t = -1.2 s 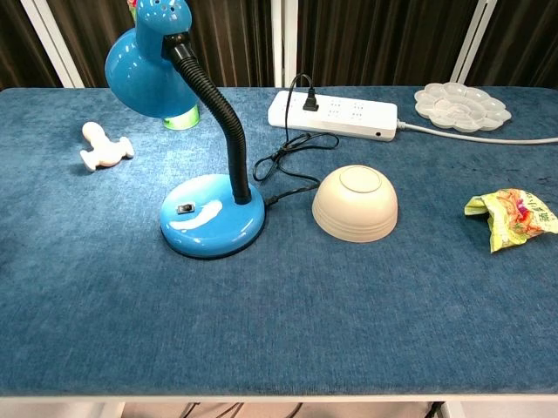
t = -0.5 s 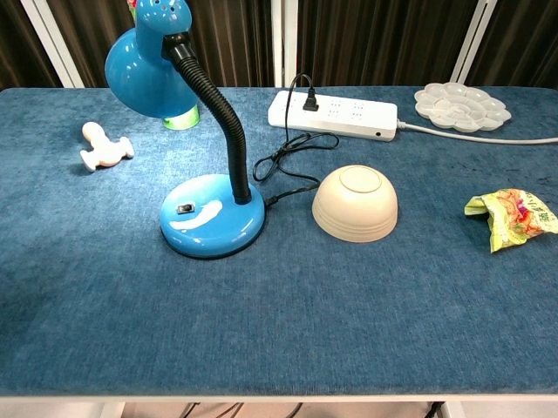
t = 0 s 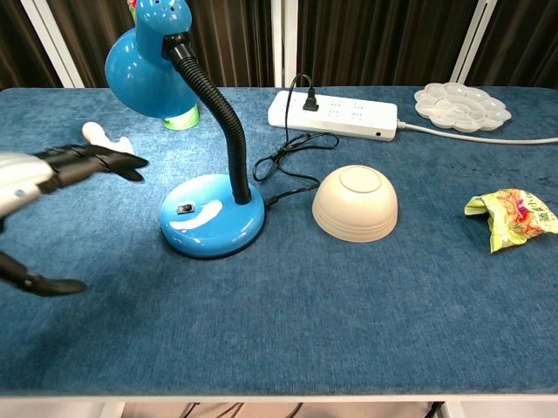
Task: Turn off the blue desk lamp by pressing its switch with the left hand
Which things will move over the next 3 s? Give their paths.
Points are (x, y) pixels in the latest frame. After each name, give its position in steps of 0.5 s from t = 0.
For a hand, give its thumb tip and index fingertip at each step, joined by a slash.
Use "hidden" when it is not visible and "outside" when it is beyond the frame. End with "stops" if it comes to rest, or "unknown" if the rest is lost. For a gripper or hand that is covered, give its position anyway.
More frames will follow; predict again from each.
left robot hand: (85, 286)/(143, 179) (135, 287)/(182, 200) (149, 279)/(190, 201) (149, 280)/(191, 205) (150, 282)/(192, 208) (134, 268)/(175, 190) outside

